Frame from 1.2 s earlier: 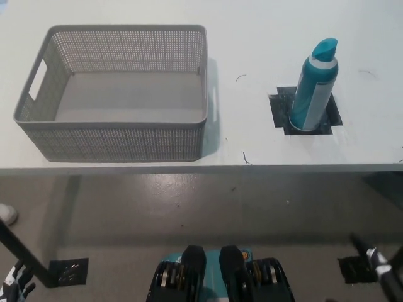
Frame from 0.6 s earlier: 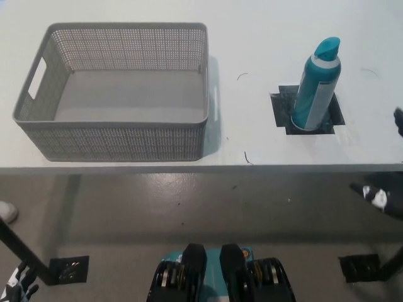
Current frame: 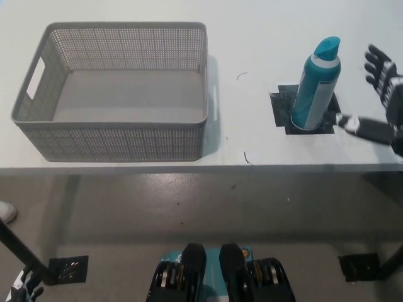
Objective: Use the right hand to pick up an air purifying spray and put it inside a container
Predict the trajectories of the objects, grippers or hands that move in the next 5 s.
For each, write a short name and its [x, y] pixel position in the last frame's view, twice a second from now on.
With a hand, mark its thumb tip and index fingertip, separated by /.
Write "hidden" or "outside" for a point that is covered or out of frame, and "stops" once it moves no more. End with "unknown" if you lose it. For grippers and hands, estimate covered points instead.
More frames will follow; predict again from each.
teal air purifying spray can: [316, 87] [316, 87] [316, 87] [316, 87] [326, 76] [333, 49] [309, 15] [225, 8] [168, 25] [152, 60] [150, 96]
right robot hand: [325, 116]/[370, 46] [315, 74]/[356, 18] [313, 70]/[351, 26] [297, 100]/[332, 65] [302, 93]/[331, 76] [311, 64]/[340, 57] [292, 22]/[322, 21] [211, 14]/[243, 5] [156, 42]/[189, 25] [134, 54]/[161, 24] [134, 58]/[153, 11]
left robot hand: [42, 289]/[30, 266] [43, 291]/[30, 267] [42, 291]/[30, 267] [42, 284]/[29, 261] [43, 265]/[32, 255] [47, 266]/[37, 257] [54, 278]/[44, 259] [63, 283]/[55, 256] [74, 267]/[66, 251] [77, 260]/[70, 250] [75, 264]/[70, 252]

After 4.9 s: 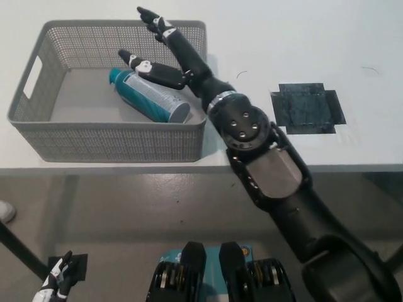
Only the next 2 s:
right robot hand: [120, 52]/[138, 8] [192, 79]/[214, 21] [298, 235]/[328, 162] [340, 298]/[357, 246] [356, 301]/[364, 256]
left robot hand: [76, 264]/[70, 252] [74, 264]/[69, 253] [58, 277]/[50, 259] [43, 276]/[34, 259] [37, 284]/[25, 262]

